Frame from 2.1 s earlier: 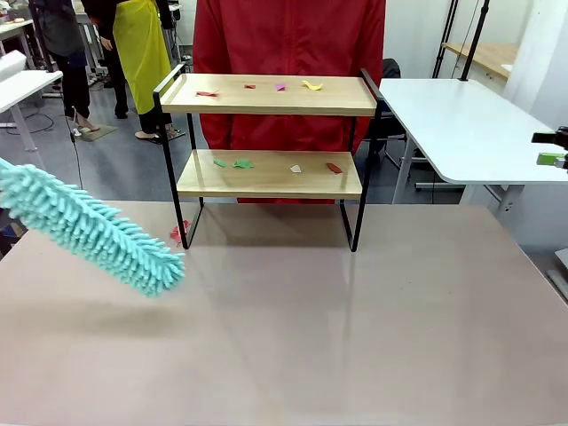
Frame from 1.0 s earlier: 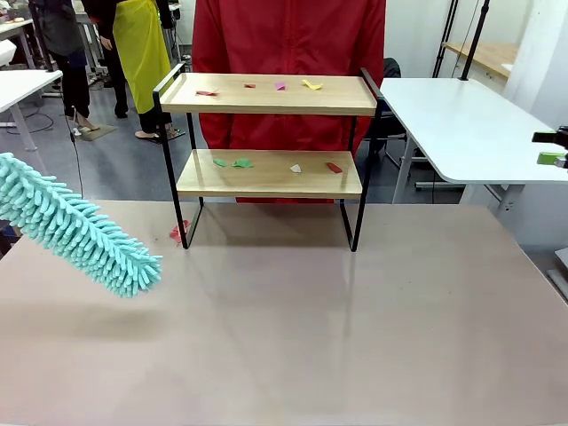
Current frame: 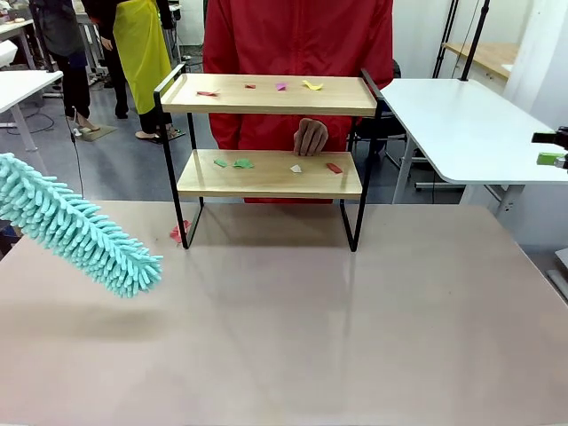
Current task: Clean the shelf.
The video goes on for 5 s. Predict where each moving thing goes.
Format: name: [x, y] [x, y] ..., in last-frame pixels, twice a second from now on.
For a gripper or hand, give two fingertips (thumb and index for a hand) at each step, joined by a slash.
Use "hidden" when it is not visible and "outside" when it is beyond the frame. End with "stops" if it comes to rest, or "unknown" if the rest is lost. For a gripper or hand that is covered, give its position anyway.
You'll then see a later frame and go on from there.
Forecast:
turquoise microfiber duster: [69, 225] [70, 225] [79, 224] [139, 213] [229, 188] [258, 182] [269, 187] [269, 170] [269, 155] [279, 147] [289, 142]
hand on the right: [296, 142]/[296, 154] [296, 142]/[296, 154] [296, 138]/[298, 148] [298, 125]/[303, 131] outside outside outside outside outside outside outside
robot's left gripper: outside outside outside [28, 162]/[34, 157] [121, 185]/[123, 178] [158, 198]/[158, 192] [163, 202]/[163, 196] [178, 195]/[177, 190] [186, 184]/[183, 180] [216, 172]/[212, 169] [246, 162]/[241, 160]

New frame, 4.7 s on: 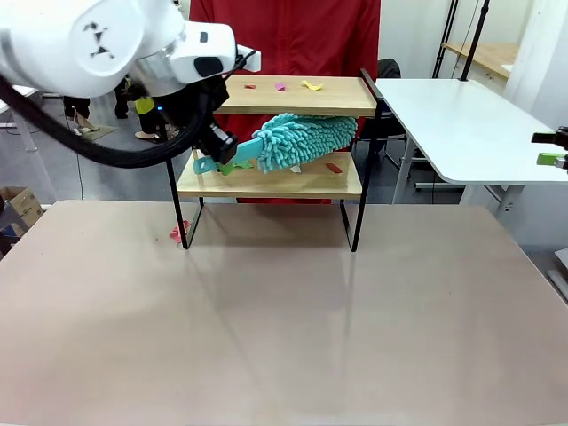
turquoise microfiber duster: [285, 145] [291, 141] [296, 140] [302, 140] [312, 138] [321, 143] [330, 148] [335, 154] [335, 158] [330, 157] [319, 157]
robot's left gripper: [230, 171]/[225, 168] [251, 157]/[246, 155] [257, 155]/[252, 154] [286, 162]/[280, 161] [310, 158]/[303, 159] [336, 160]/[329, 161] [344, 170]/[337, 170] [351, 190]/[344, 190] [350, 194]/[344, 194] [344, 193]/[338, 193] [330, 194]/[324, 194]

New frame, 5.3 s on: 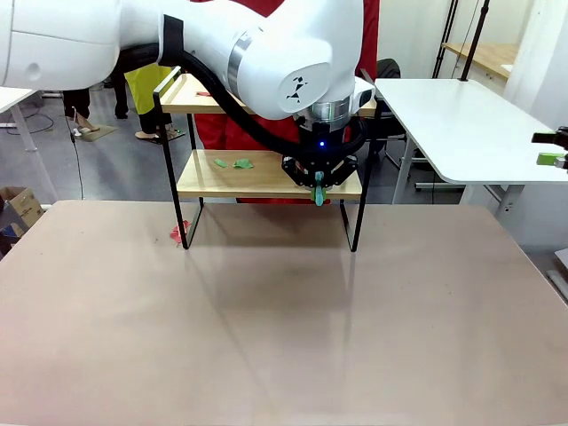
turquoise microfiber duster: [314, 160] [305, 163] [297, 166] [278, 166] [252, 168] [216, 169] [183, 170] [185, 165] [188, 161] [198, 161] [229, 173]
small green paper scrap: [219, 162] [219, 162] [219, 162] [219, 162] hidden hidden hidden hidden [157, 215] [157, 215] hidden
large green paper scrap: [242, 163] [242, 163] [242, 163] [242, 163] hidden hidden [154, 210] [150, 213] [146, 217] stops
robot's left gripper: [325, 198]/[319, 198] [315, 202]/[309, 202] [308, 207]/[301, 206] [288, 206]/[282, 206] [259, 211]/[252, 210] [214, 213]/[207, 213] [177, 214]/[169, 213] [182, 213]/[175, 212] [186, 203]/[178, 202] [174, 202]/[166, 199] [168, 210]/[163, 206]

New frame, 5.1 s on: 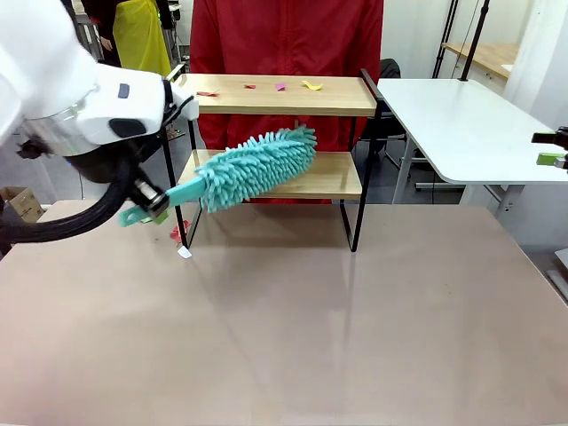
turquoise microfiber duster: [236, 176] [197, 200] [150, 230] [102, 261] [55, 291] [56, 292] [56, 292] [57, 293] [57, 293] [67, 285] [144, 211]
robot's left gripper: [164, 218]/[159, 214] [100, 228]/[97, 223] outside outside outside outside outside outside outside outside outside

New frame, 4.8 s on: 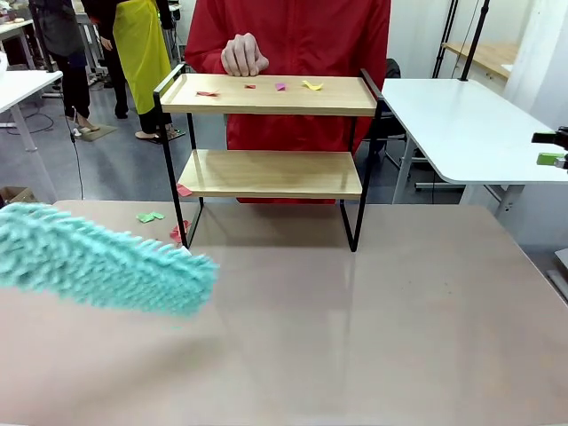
turquoise microfiber duster: [96, 260] [217, 138] [342, 37] [331, 26] [329, 21] [359, 38] [366, 65] [363, 86] [351, 85] [301, 84] [242, 83]
pink paper scrap: [280, 86] [280, 86] [280, 86] [280, 86] [280, 86] [280, 86] [280, 86] [280, 86] [280, 86] [245, 98] [201, 114]
robot's left gripper: outside [54, 161]/[57, 159] [233, 82]/[228, 85] [309, 28]/[297, 31] [336, 41]/[325, 43] [379, 60]/[369, 62] [385, 91]/[376, 92] [377, 125]/[368, 125] [366, 126]/[357, 126] [322, 120]/[313, 121] [257, 124]/[249, 124]

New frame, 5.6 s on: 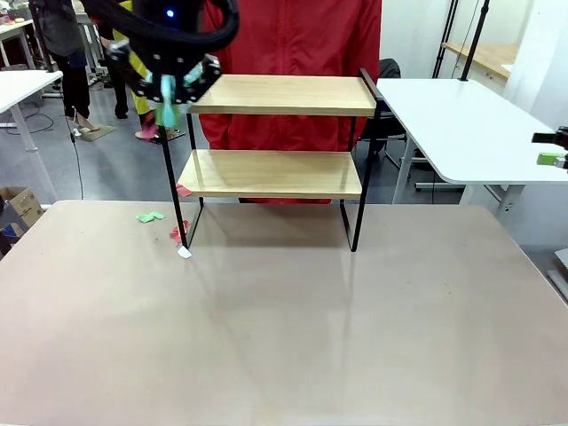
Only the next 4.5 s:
turquoise microfiber duster: [170, 82] [151, 66] [131, 50] [112, 29] [106, 28] [122, 68] [122, 134] [102, 205] [90, 253] [89, 256]
robot's left gripper: [172, 122]/[163, 121] [112, 96]/[102, 94] [115, 79]/[104, 78] [119, 66]/[108, 65] [55, 59]/[45, 59] outside outside outside outside outside

